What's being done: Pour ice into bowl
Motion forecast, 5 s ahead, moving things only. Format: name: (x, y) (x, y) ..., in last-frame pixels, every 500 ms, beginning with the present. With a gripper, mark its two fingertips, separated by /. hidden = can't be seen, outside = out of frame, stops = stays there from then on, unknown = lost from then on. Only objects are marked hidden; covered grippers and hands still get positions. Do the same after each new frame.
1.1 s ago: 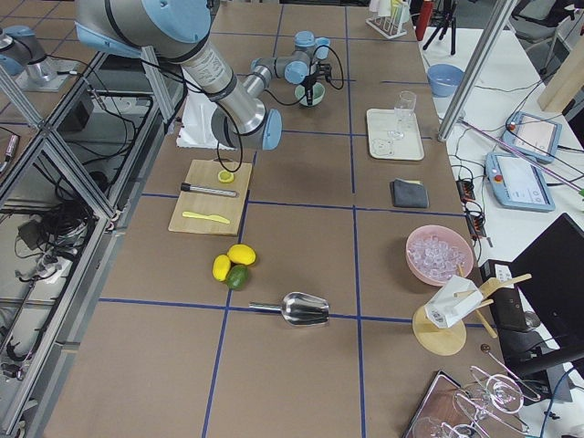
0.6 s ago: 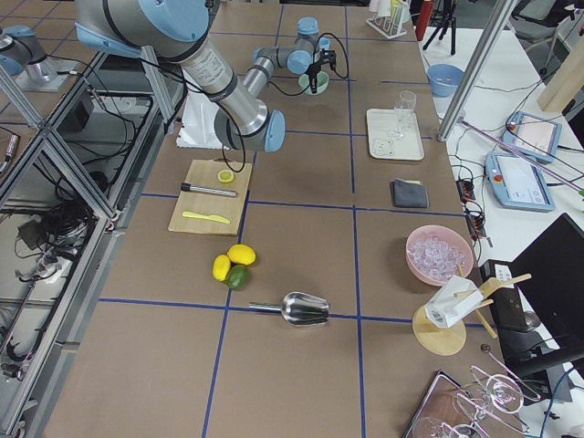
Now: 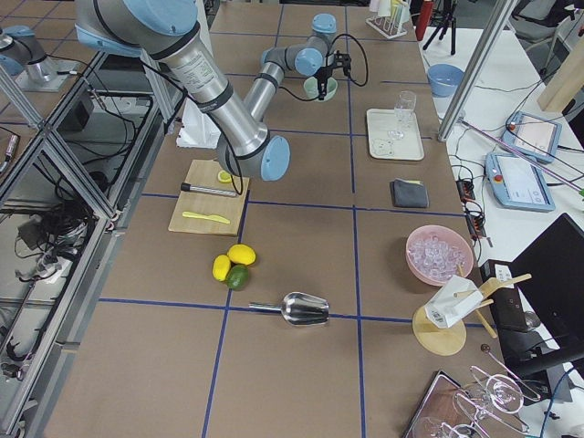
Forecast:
light green bowl: (320, 88) (321, 132) (320, 170) (315, 194) (309, 219) (306, 235) stops
robot's right gripper: (322, 102)/(322, 102) (328, 141)/(328, 142) (324, 187)/(325, 188) (310, 226)/(310, 227) (310, 244)/(310, 246) (309, 244)/(311, 251) (321, 243)/(326, 266) (322, 271)/(330, 300) (309, 287)/(314, 319) stops

